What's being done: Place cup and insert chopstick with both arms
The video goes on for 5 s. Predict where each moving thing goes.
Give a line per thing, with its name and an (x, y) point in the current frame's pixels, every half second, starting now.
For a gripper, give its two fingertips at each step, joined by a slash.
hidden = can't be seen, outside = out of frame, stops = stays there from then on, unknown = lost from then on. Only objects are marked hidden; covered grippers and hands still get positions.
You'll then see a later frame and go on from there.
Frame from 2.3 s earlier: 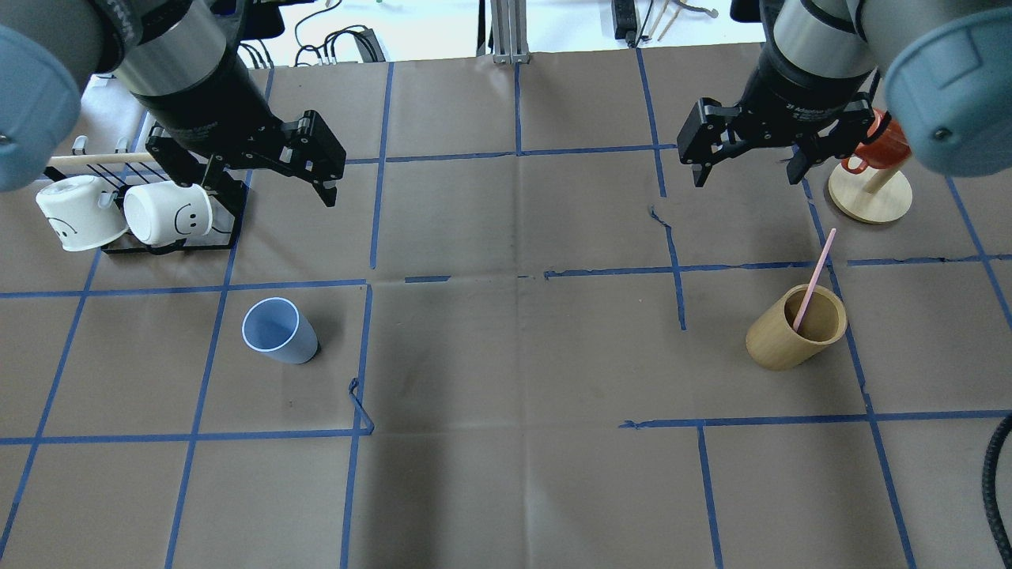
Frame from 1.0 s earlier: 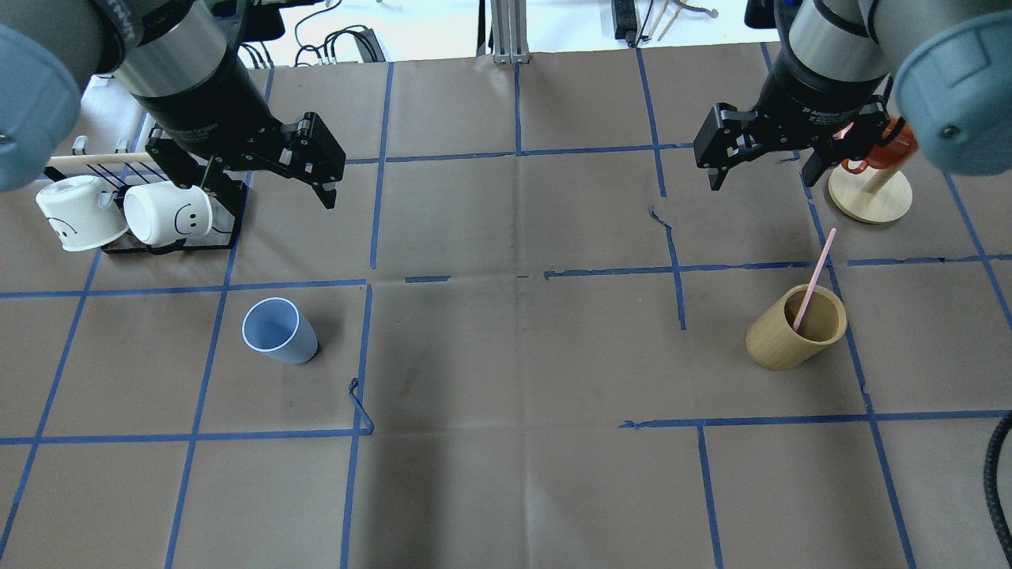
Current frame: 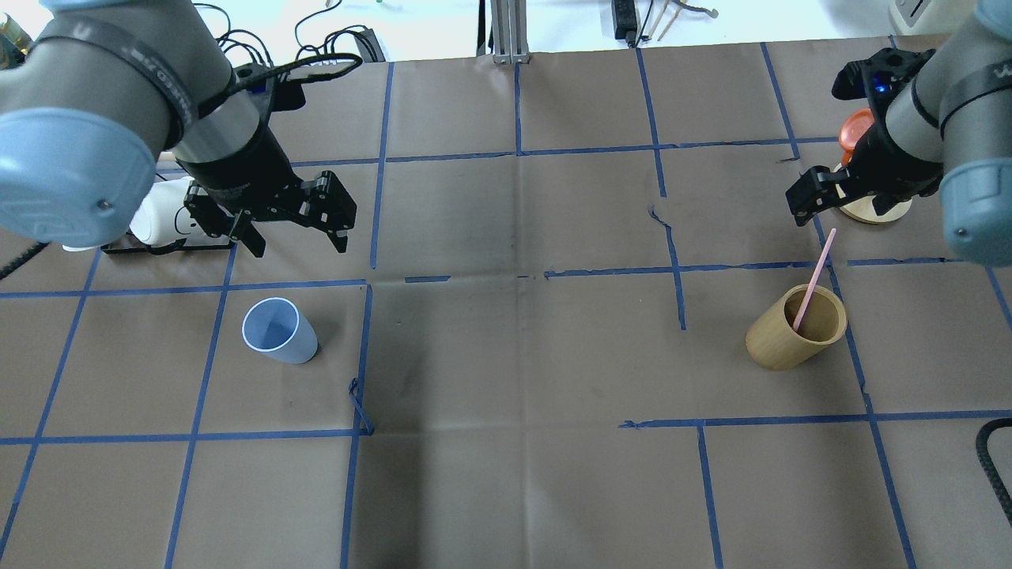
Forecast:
light blue cup: (280, 330) (280, 330) (280, 330) (280, 330) (280, 330) (285, 333) (322, 304) (368, 266) (433, 246) (508, 261) (511, 263)
pink chopstick: (811, 289) (811, 289) (811, 289) (814, 289) (831, 266) (824, 229) (798, 212) (769, 203) (748, 203) (741, 216) (732, 204)
robot's left gripper: (269, 253)/(343, 247) (295, 305)/(361, 302) (284, 317)/(346, 316) (282, 331)/(343, 329) (287, 333)/(334, 330) (310, 330)/(317, 330) (327, 299)/(330, 298) (408, 240)/(411, 239) (503, 232)/(506, 231) (530, 257)/(537, 257) (502, 237)/(548, 231)
robot's right gripper: (802, 217)/(876, 207) (791, 249)/(862, 240) (796, 251)/(849, 244) (818, 246)/(825, 245) (838, 205)/(843, 205) (845, 151)/(851, 151) (805, 104)/(811, 104) (763, 109)/(769, 109) (751, 133)/(757, 133) stops

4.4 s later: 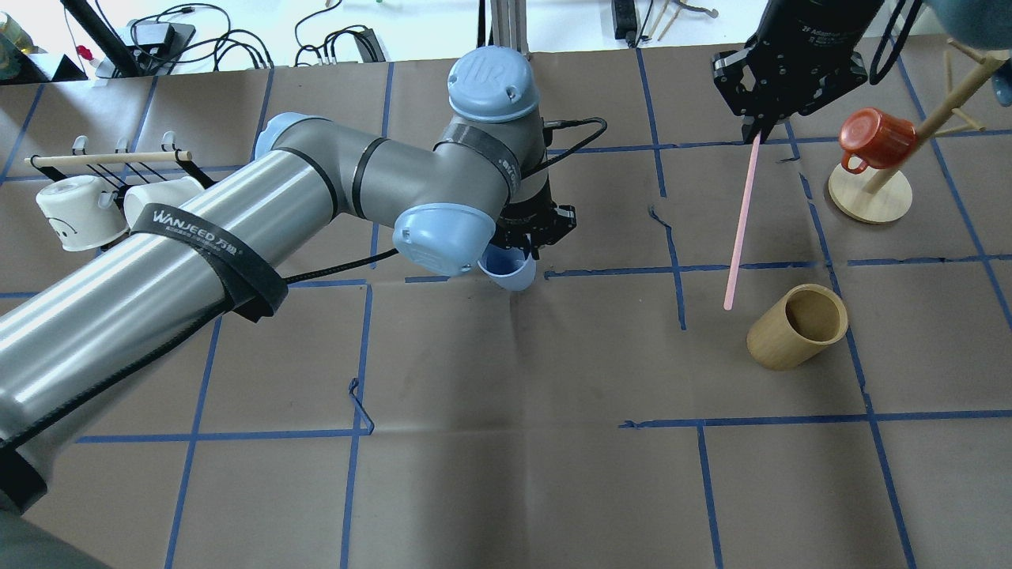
pink chopstick: (743, 220) (735, 207) (726, 195) (718, 182) (596, 142) (523, 165) (517, 201) (519, 220) stops
robot's left gripper: (530, 253)/(534, 252) (516, 250)/(548, 247) (422, 194)/(489, 182) (294, 154)/(376, 151) (256, 165)/(337, 163) (242, 169)/(324, 164) (216, 182)/(298, 177) (200, 190)/(282, 186) stops
robot's right gripper: (750, 138)/(756, 138) (749, 139)/(755, 139) (749, 139)/(755, 139) (717, 96)/(722, 96) (598, 69)/(604, 69) (526, 98)/(531, 98) (523, 139)/(527, 140) (523, 162)/(533, 162) (522, 119)/(584, 120) (659, 126)/(744, 126) (708, 159)/(794, 165)

